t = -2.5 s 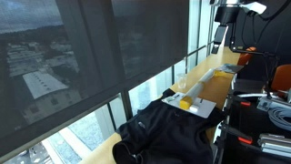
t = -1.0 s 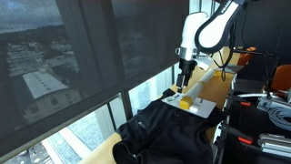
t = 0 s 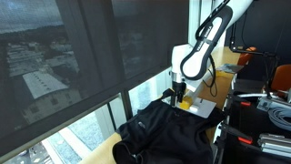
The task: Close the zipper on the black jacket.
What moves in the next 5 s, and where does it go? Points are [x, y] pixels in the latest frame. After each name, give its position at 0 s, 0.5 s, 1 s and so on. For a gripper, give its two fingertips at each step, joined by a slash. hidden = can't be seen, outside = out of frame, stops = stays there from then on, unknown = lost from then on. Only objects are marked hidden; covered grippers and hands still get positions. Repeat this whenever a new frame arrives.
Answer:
zipper pull: [177, 115] [177, 115] [177, 115] [177, 115] [177, 115] [177, 114] [176, 115] [173, 116] [169, 121] [164, 126] [156, 133]
gripper: [180, 103]/[175, 110] [180, 107]/[175, 115] [177, 108]/[172, 116] [177, 110]/[172, 118] [178, 110]/[173, 117] [176, 113]/[175, 115] [175, 114]/[175, 115] [172, 117]/[172, 118] [169, 120]/[169, 121] [165, 125]/[165, 126] [157, 131]/[157, 132]

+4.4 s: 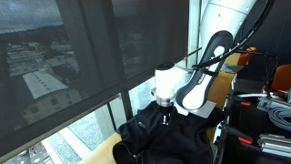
zipper pull: [165, 125] [158, 131] [149, 139] [139, 148] hidden hidden hidden hidden [143, 161] stops
gripper: [166, 124]/[166, 125] [159, 130]/[159, 131] [151, 139]/[151, 140] [143, 150]/[143, 151] [135, 158]/[135, 159] outside outside [142, 161]/[142, 162] [151, 147]/[150, 151] [160, 132]/[157, 144] [175, 113]/[173, 124]

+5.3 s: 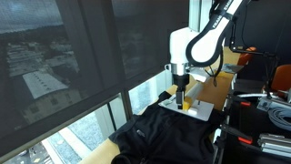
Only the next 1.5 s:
gripper: [182, 99]/[180, 109] [188, 80]/[187, 87] [193, 71]/[193, 77] [194, 73]/[193, 79]

